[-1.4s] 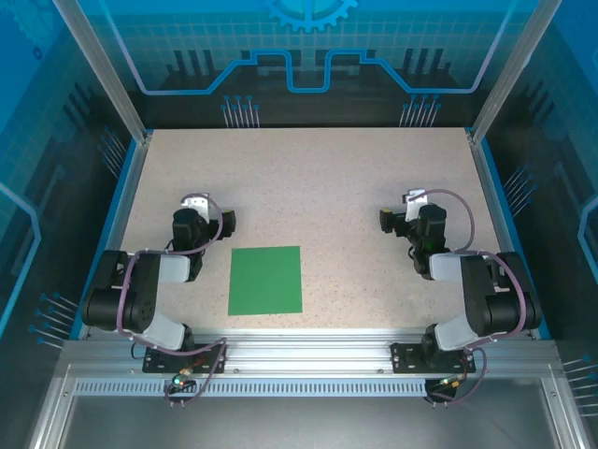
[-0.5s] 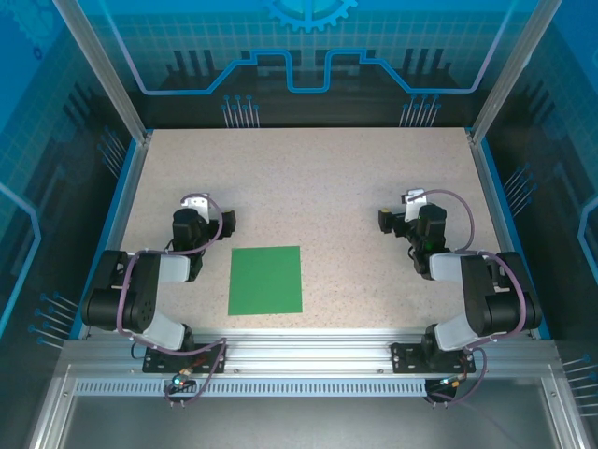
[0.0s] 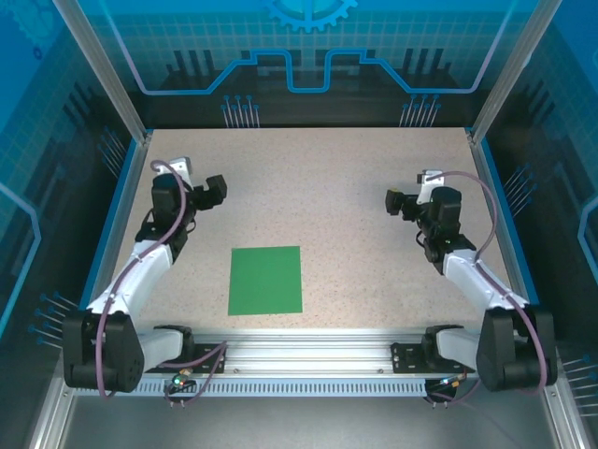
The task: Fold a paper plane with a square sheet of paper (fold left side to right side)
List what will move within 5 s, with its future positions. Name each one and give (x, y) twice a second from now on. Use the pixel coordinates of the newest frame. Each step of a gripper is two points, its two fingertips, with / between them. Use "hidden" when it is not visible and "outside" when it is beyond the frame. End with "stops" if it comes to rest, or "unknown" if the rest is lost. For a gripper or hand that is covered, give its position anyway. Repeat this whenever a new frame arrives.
green paper sheet: (265, 281) (266, 280) (267, 280) (283, 265) (309, 239) (311, 238) (311, 238) (312, 237) (312, 236) (310, 235) (314, 226)
robot's left gripper: (185, 186)/(217, 179) (239, 242)/(266, 241) (261, 273)/(275, 275) (280, 265)/(291, 266) (310, 233)/(321, 235) (297, 223)/(318, 223) (276, 251)/(297, 246) (284, 258)/(300, 253) (285, 258)/(300, 253) (285, 256)/(301, 251) (267, 226)/(285, 219)
robot's right gripper: (393, 191)/(426, 191) (372, 214)/(404, 215) (374, 221)/(407, 223) (377, 222)/(410, 224) (378, 224)/(411, 226) (370, 228)/(403, 229) (339, 216)/(369, 215) (317, 220)/(345, 216) (315, 224)/(339, 221) (314, 235)/(328, 232) (315, 226)/(323, 225)

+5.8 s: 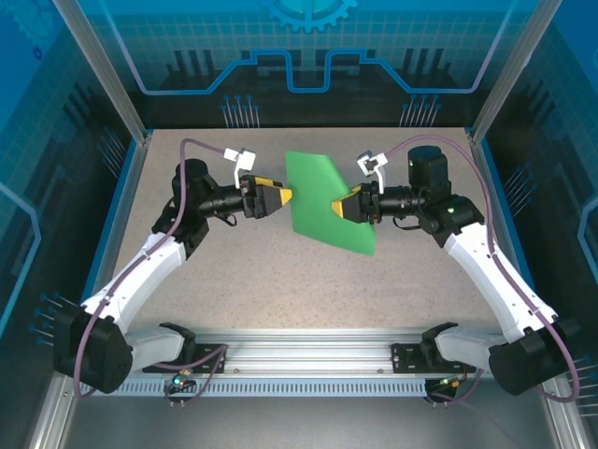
green paper sheet: (327, 203) (324, 215) (321, 227) (317, 236) (313, 241) (311, 245) (316, 245) stops
robot's left gripper: (282, 186)/(291, 193) (296, 194)/(296, 195) (295, 210)/(295, 210) (287, 238)/(287, 238) (283, 236)/(283, 236) (290, 236)/(299, 234) (307, 237)/(317, 234) (314, 236)/(314, 236) stops
robot's right gripper: (333, 206)/(336, 201) (335, 204)/(339, 199) (347, 209)/(367, 205) (349, 238)/(356, 239) (334, 240)/(334, 240) (329, 245)/(329, 245) (333, 235)/(336, 236) (324, 229)/(333, 233) (318, 232)/(323, 235) (320, 234)/(326, 237) (316, 236)/(320, 239)

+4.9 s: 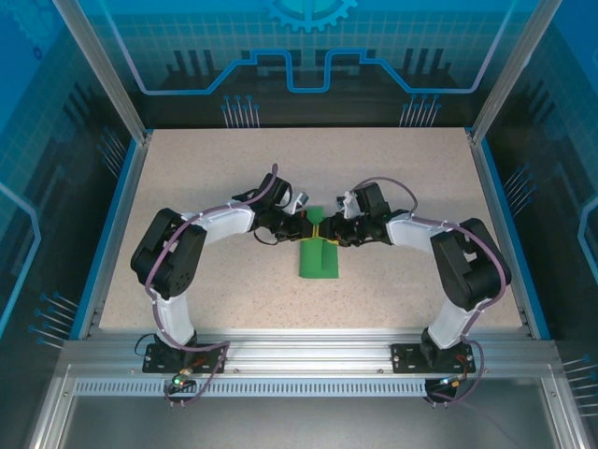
robot's left gripper: (313, 236)/(314, 236) (302, 236)/(313, 234) (301, 248)/(315, 246) stops
robot's right gripper: (317, 234)/(323, 238) (322, 238)/(322, 238) (329, 241)/(331, 241) (332, 243)/(340, 245) (357, 233)/(376, 238) (360, 232)/(380, 239) (361, 234)/(380, 240) (360, 234)/(379, 240) (347, 242)/(360, 246) (338, 244)/(349, 247) (338, 243)/(349, 246)

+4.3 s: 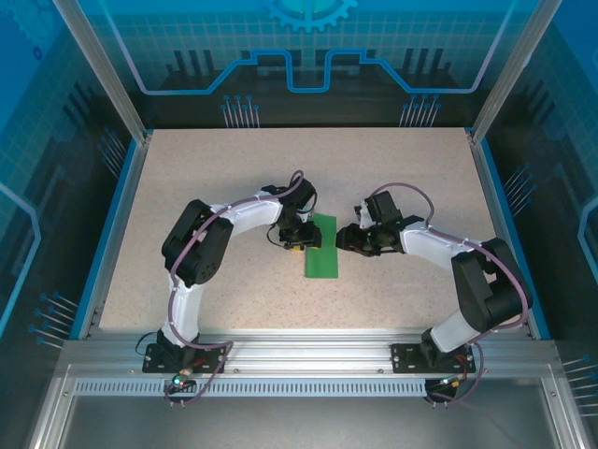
robot's left gripper: (303, 250)/(316, 249) (303, 250)/(315, 249) (303, 250)/(315, 249) (303, 250)/(315, 249) (303, 250)/(315, 249) (303, 250)/(316, 249) (303, 250)/(316, 249) (303, 250)/(316, 249) (303, 249)/(318, 249) (306, 228)/(319, 227) (322, 247)/(326, 247)
robot's right gripper: (337, 244)/(348, 247) (338, 244)/(349, 247) (338, 243)/(349, 246) (339, 240)/(351, 243) (339, 240)/(350, 244) (339, 240)/(350, 244) (333, 246)/(339, 248) (329, 248)/(334, 250) stops

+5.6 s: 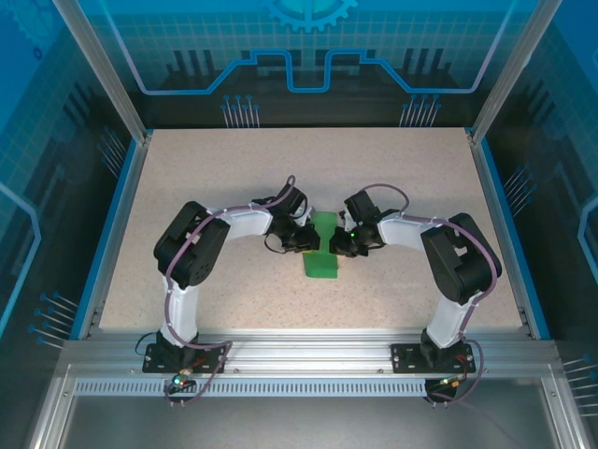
robot's left gripper: (314, 250)/(317, 250) (306, 249)/(309, 249) (307, 246)/(309, 246) (316, 251)/(319, 250) (315, 251)/(319, 251) (315, 251)/(319, 251) (316, 252)/(319, 251) (310, 266)/(314, 265) (306, 280)/(310, 280) (303, 259)/(309, 258) (312, 247)/(317, 246)
robot's right gripper: (332, 252)/(335, 253) (331, 252)/(334, 253) (331, 252)/(334, 253) (331, 252)/(334, 253) (330, 248)/(332, 248) (319, 233)/(322, 233) stops

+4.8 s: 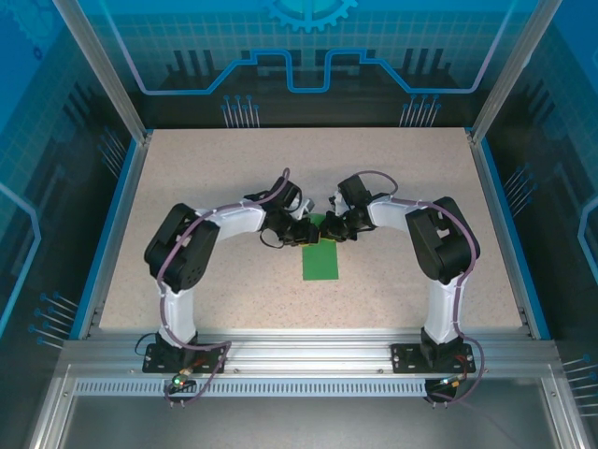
robot's left gripper: (312, 243)/(317, 243) (312, 248)/(316, 247) (312, 248)/(317, 247) (312, 247)/(318, 246) (315, 239)/(321, 238) (314, 240)/(319, 239) (313, 238)/(318, 237) (306, 221)/(311, 220) (306, 213)/(311, 212) (293, 209)/(301, 207) (309, 234)/(316, 232)
robot's right gripper: (321, 237)/(323, 238) (320, 234)/(324, 235) (327, 238)/(331, 238) (332, 263)/(335, 264) (332, 264)/(336, 265) (334, 265)/(337, 265) (334, 265)/(338, 265) (335, 265)/(338, 265) (335, 264)/(338, 265) (330, 263)/(337, 264) (337, 243)/(352, 247)

